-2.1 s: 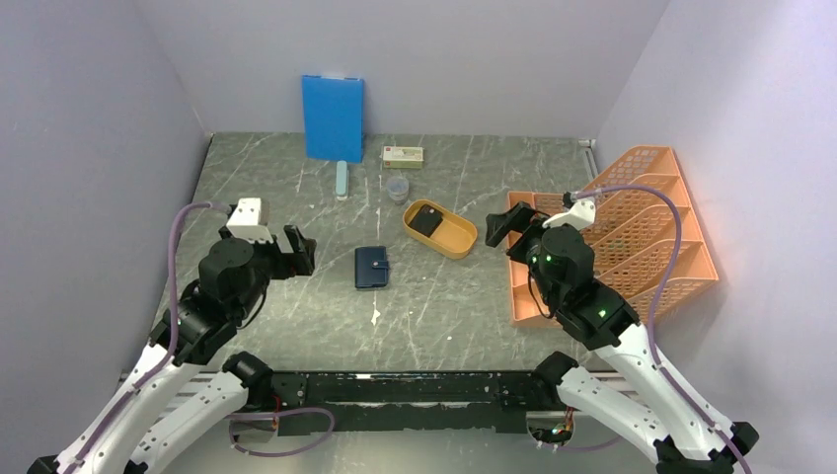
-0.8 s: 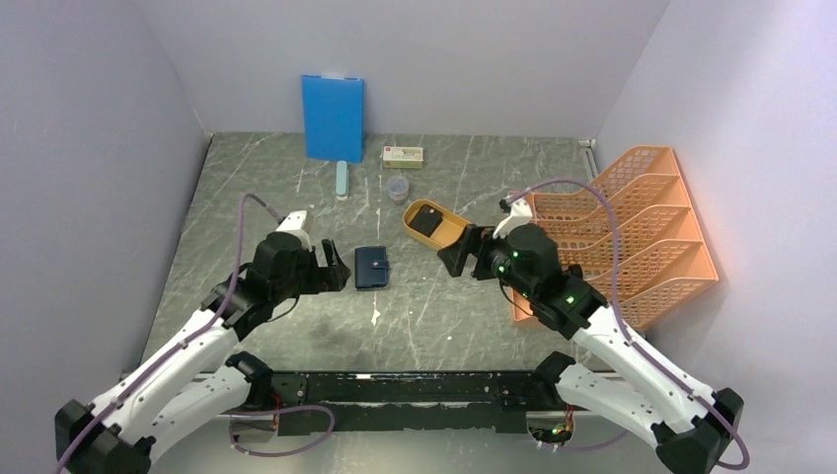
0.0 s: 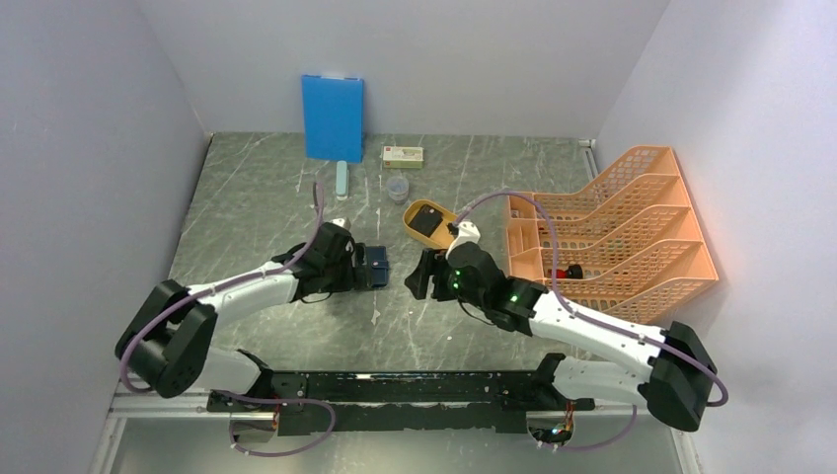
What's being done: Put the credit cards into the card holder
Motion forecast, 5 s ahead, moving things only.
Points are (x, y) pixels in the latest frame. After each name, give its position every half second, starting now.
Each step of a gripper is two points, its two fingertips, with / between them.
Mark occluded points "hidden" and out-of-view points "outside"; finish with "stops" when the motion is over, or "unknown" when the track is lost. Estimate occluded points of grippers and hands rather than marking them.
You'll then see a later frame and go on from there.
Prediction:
dark blue card holder: (371, 267) (371, 267) (371, 267) (371, 267) (379, 277) (388, 292) (386, 307) stops
robot's left gripper: (343, 286)/(371, 283) (338, 274)/(366, 267) (319, 275)/(349, 267) (314, 283)/(343, 276) (317, 287)/(345, 281) (330, 302)/(354, 298) (352, 313)/(372, 310) (367, 302)/(381, 298) (377, 300)/(377, 300) stops
robot's right gripper: (407, 280)/(432, 278) (387, 274)/(407, 276) (379, 273)/(394, 276) (378, 277)/(389, 279) (382, 280)/(383, 280) (403, 304)/(403, 304) (401, 319)/(404, 319) (398, 307)/(406, 305) (389, 302)/(395, 300) stops

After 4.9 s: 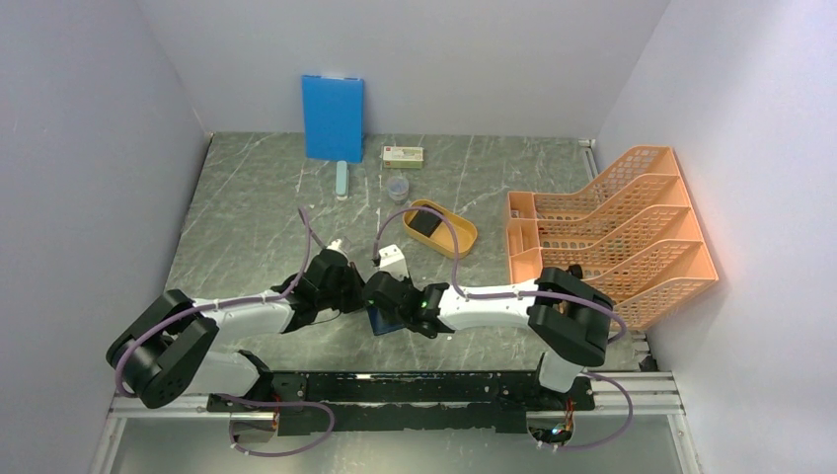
robot's left gripper: (377, 299)/(377, 299) (377, 299)/(377, 299) (377, 300)/(377, 300) (378, 299)/(378, 299) (382, 297)/(382, 297) (377, 298)/(379, 297) (360, 301)/(385, 295) (348, 300)/(376, 296) (345, 303)/(372, 299) (346, 303)/(373, 300) (357, 309)/(386, 309)
robot's right gripper: (385, 306)/(399, 300) (383, 304)/(396, 299) (387, 301)/(390, 300) (390, 300)/(390, 300) (399, 299)/(399, 299) (411, 297)/(411, 297) (423, 303)/(431, 302) (406, 308)/(428, 306) (410, 304)/(422, 304) (417, 306)/(418, 306) (410, 301)/(410, 301)

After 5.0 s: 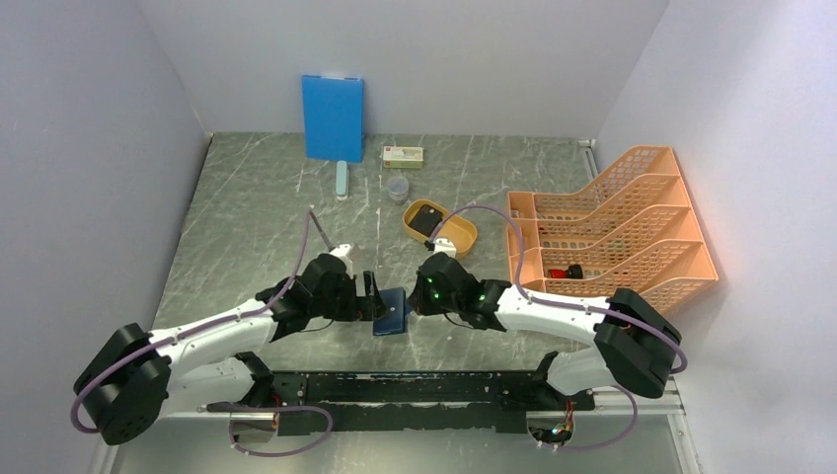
robot's left gripper: (358, 310)/(387, 311) (358, 300)/(390, 301) (343, 289)/(377, 289) (368, 305)/(398, 309) (373, 308)/(400, 312) (374, 302)/(393, 304) (368, 304)/(393, 306) (368, 305)/(392, 307) (368, 306)/(390, 308) stops

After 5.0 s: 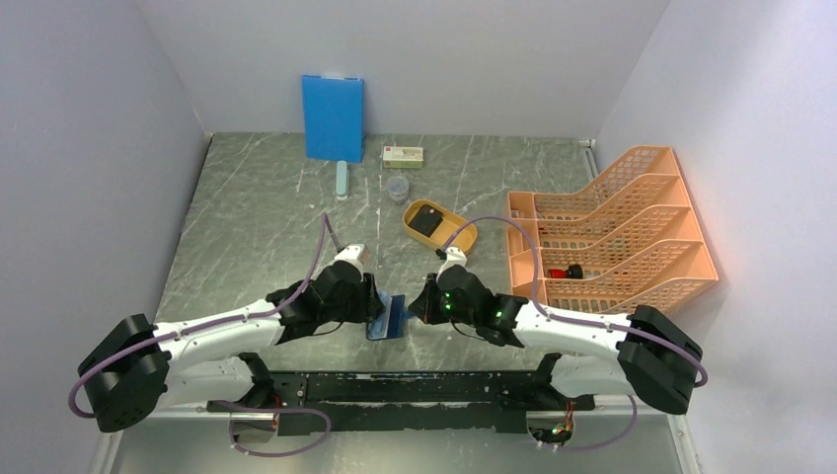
robot's left gripper: (370, 307)/(384, 309) (369, 308)/(385, 310) (368, 308)/(386, 310) (365, 308)/(389, 311) (372, 308)/(383, 310) (371, 312)/(371, 312) (368, 313)/(369, 313) stops
robot's right gripper: (412, 306)/(412, 306) (414, 308)/(415, 308) (419, 311)/(420, 311) (421, 313)/(422, 313) (422, 313)/(422, 313) (427, 317)/(432, 317) (398, 304)/(411, 302) (380, 318)/(393, 318) (390, 317)/(390, 317) stops

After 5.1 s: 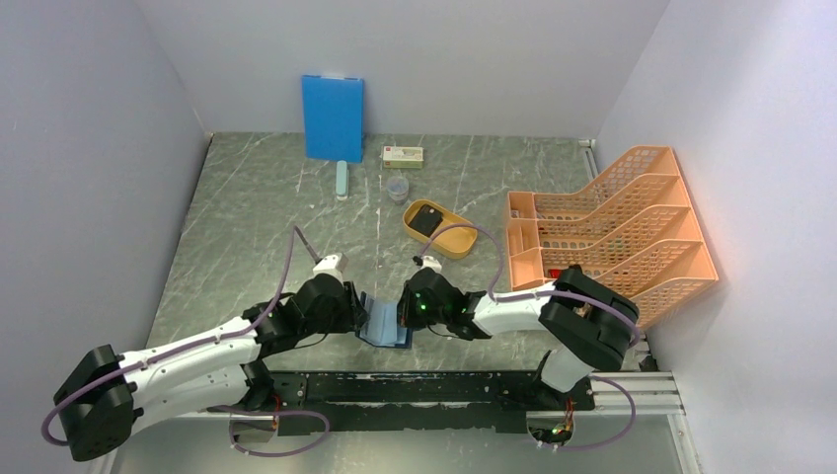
robot's left gripper: (357, 316)/(369, 316) (360, 319)/(363, 319) (359, 318)/(359, 318) (355, 321)/(355, 321) (352, 324)/(352, 324) (351, 324)/(352, 323) (341, 328)/(354, 323) (338, 309)/(356, 305) (363, 317)/(372, 316) stops
robot's right gripper: (391, 317)/(391, 317) (392, 317)/(392, 317) (398, 318)/(399, 318) (401, 321)/(405, 322) (399, 323)/(404, 325) (404, 307)/(412, 310) (388, 316)/(393, 316) (387, 317)/(393, 317) (394, 311)/(400, 311) (402, 320)/(409, 320) (403, 323)/(410, 323)

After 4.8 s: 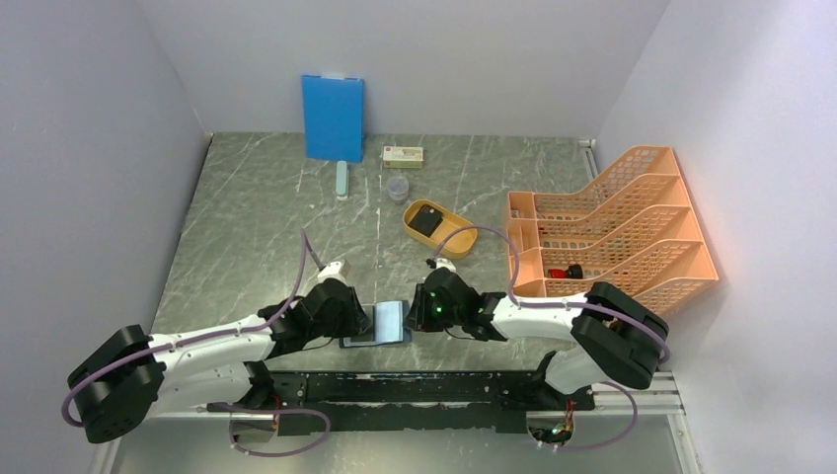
robot's left gripper: (363, 323)/(370, 322) (365, 322)/(372, 322) (364, 323)/(371, 322) (364, 323)/(371, 322) (364, 323)/(371, 322) (365, 322)/(371, 322) (364, 322)/(371, 322) (360, 322)/(375, 320) (352, 323)/(373, 321) (351, 322)/(374, 320) (348, 317)/(373, 315)
robot's right gripper: (404, 323)/(411, 323) (399, 323)/(407, 323) (399, 321)/(405, 321) (393, 315)/(400, 315) (396, 318)/(402, 318) (398, 319)/(404, 320) (396, 319)/(401, 319) (389, 318)/(395, 318) (386, 319)/(393, 319) (380, 319)/(388, 319) (378, 318)/(385, 317)

